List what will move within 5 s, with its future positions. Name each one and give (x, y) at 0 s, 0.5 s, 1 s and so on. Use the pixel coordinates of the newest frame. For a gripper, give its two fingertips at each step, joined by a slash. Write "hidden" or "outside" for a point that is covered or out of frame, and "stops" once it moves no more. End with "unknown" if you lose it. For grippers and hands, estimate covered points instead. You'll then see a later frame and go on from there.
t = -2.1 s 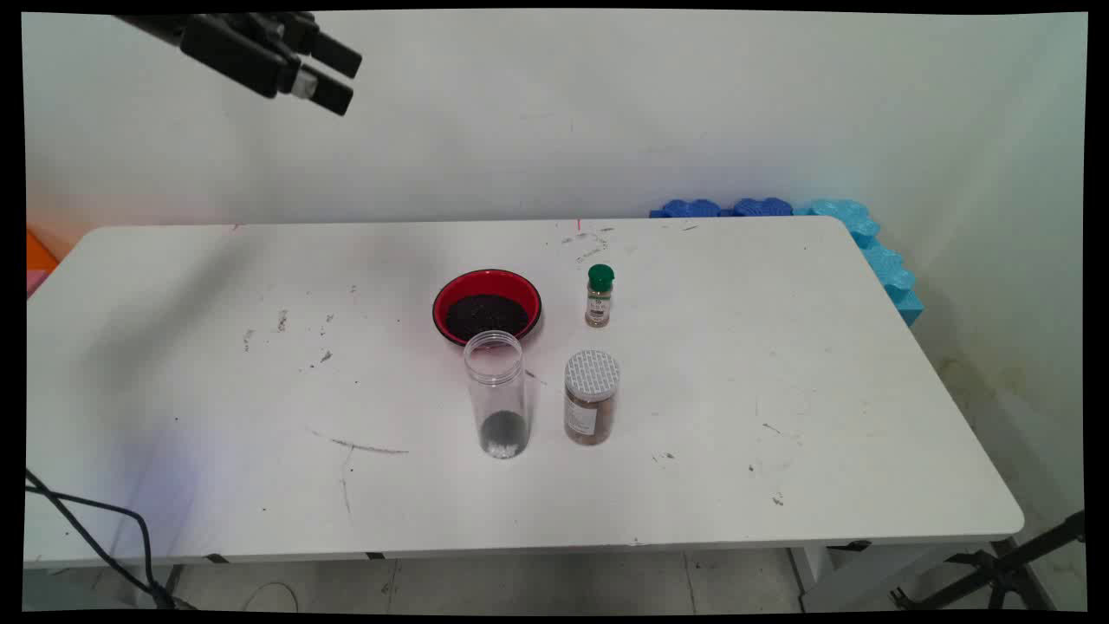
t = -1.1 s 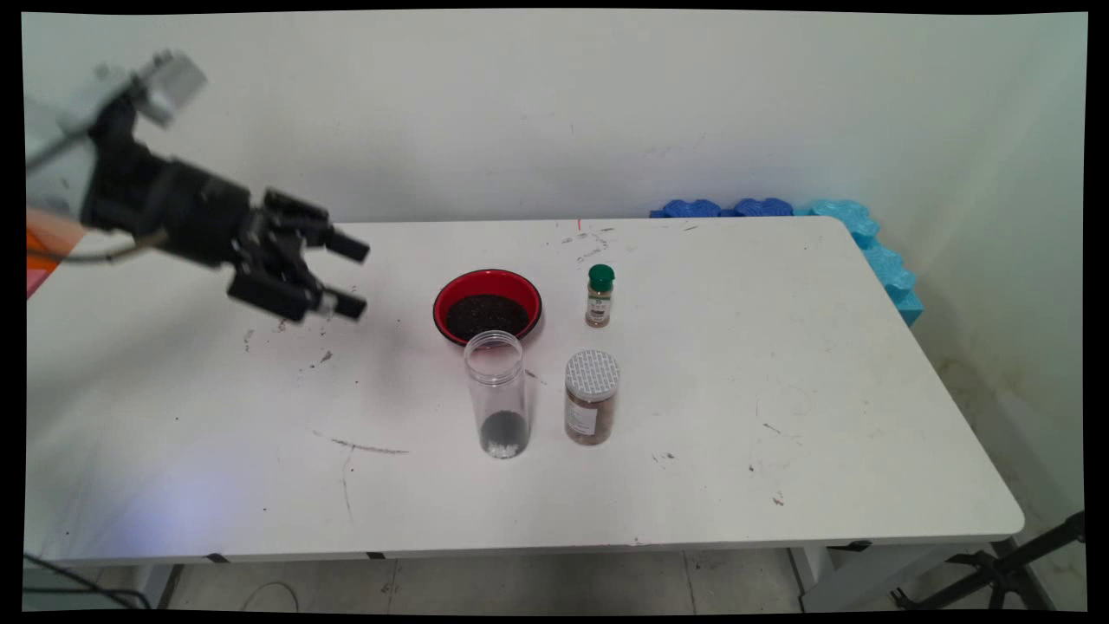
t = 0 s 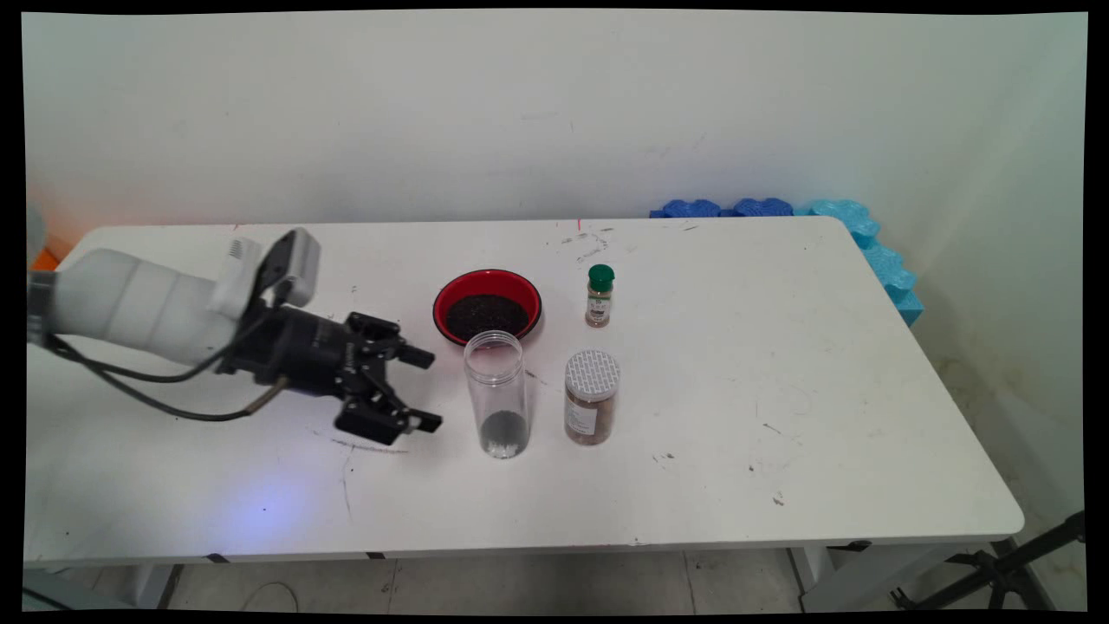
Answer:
tall clear plastic jar: (499, 395) (499, 395) (499, 395) (500, 398) (487, 367) (475, 324) (472, 272) (478, 241) (488, 233) stops
black two-finger gripper: (438, 423)/(432, 361) (485, 414)/(476, 354) (508, 414)/(496, 357) (512, 412)/(503, 367) (496, 380)/(489, 335) (482, 323)/(479, 297) (481, 253)/(476, 243) (485, 209)/(469, 229) (492, 188)/(472, 230) (489, 187)/(470, 238) (488, 188)/(472, 243)

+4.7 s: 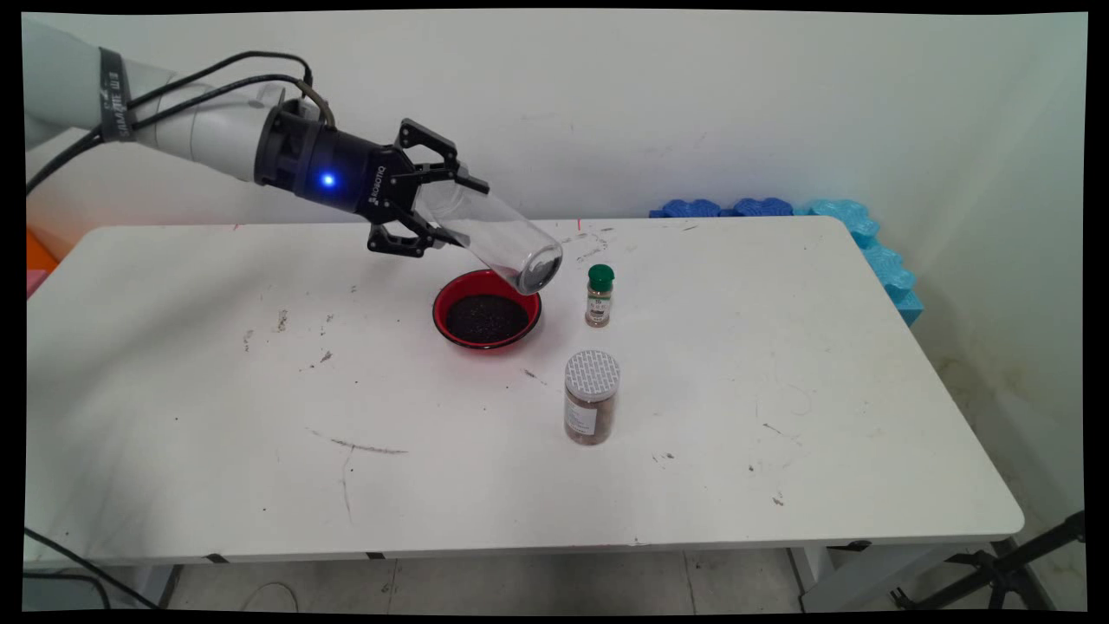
tall clear plastic jar: (490, 231) (494, 225) (498, 219) (505, 213) (511, 215) (516, 223) (524, 216) (531, 202) (534, 198) (535, 202) (532, 209)
black two-finger gripper: (487, 189)/(468, 241) (489, 187)/(473, 245) (491, 185)/(479, 248) (496, 185)/(488, 248) (500, 189)/(493, 252) (504, 195)/(497, 258) (511, 191)/(507, 252) (518, 182)/(515, 241) stops

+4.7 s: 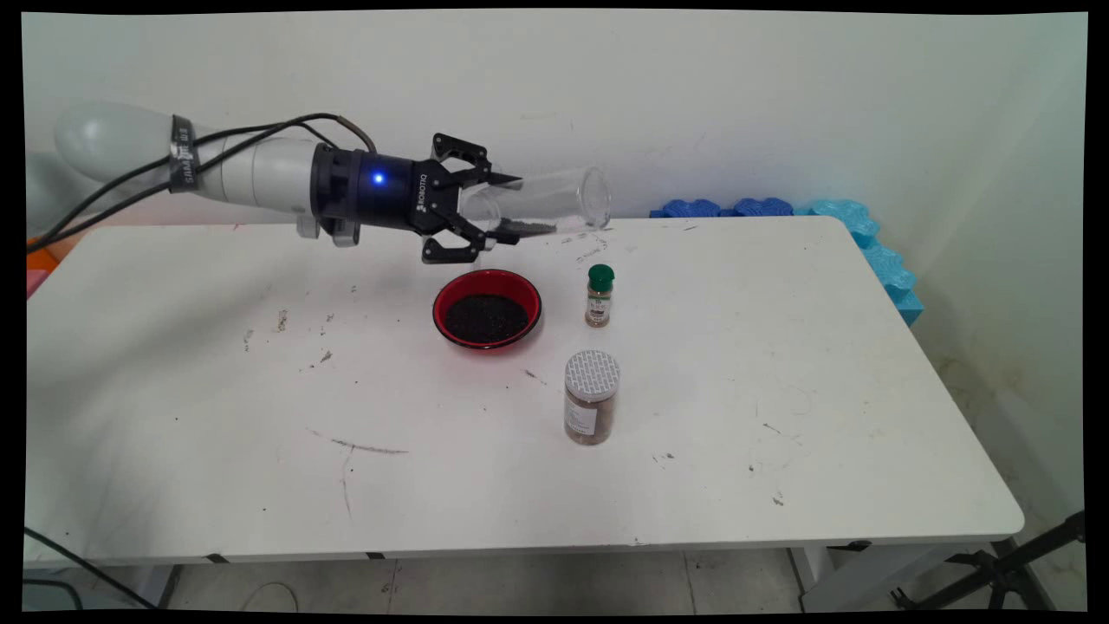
tall clear plastic jar: (535, 203) (530, 213) (525, 222) (518, 224) (509, 211) (497, 197) (480, 189) (465, 189) (461, 203) (458, 220) (467, 273)
black two-finger gripper: (522, 180)/(520, 237) (520, 183)/(513, 237) (519, 185)/(507, 236) (516, 185)/(500, 230) (511, 178)/(493, 213) (503, 170)/(487, 191) (487, 173)/(482, 170) (471, 196)/(472, 162) (466, 217)/(470, 173) (463, 239)/(468, 189) (473, 291)/(476, 243)

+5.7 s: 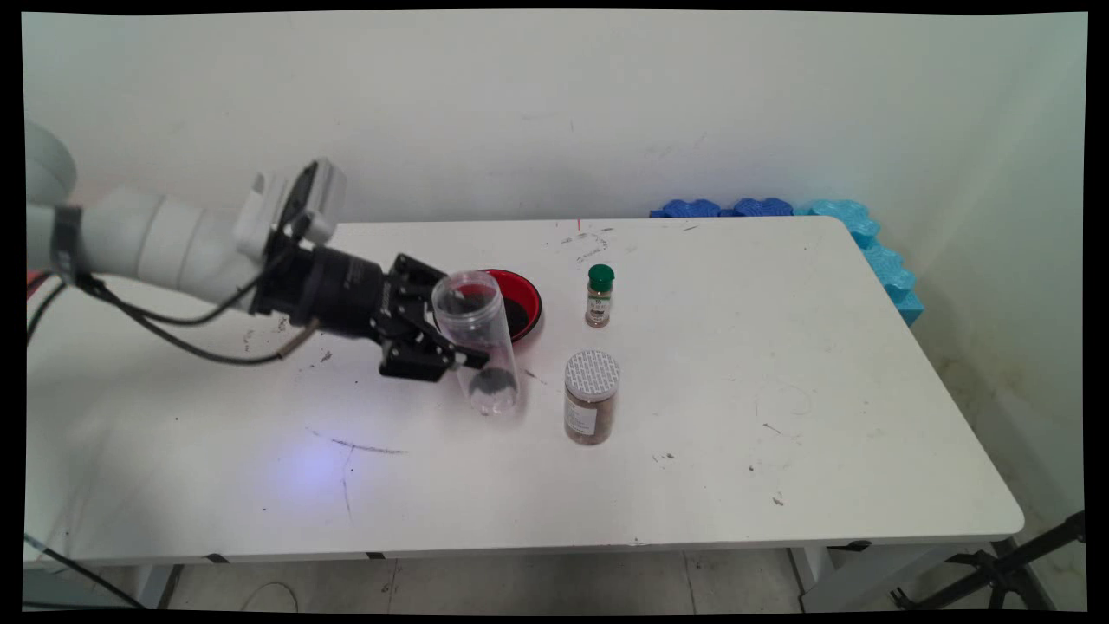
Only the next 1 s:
tall clear plastic jar: (480, 343) (501, 385) (512, 405)
black two-finger gripper: (487, 361)/(485, 315) (511, 401)/(503, 355) (524, 422)/(515, 374)

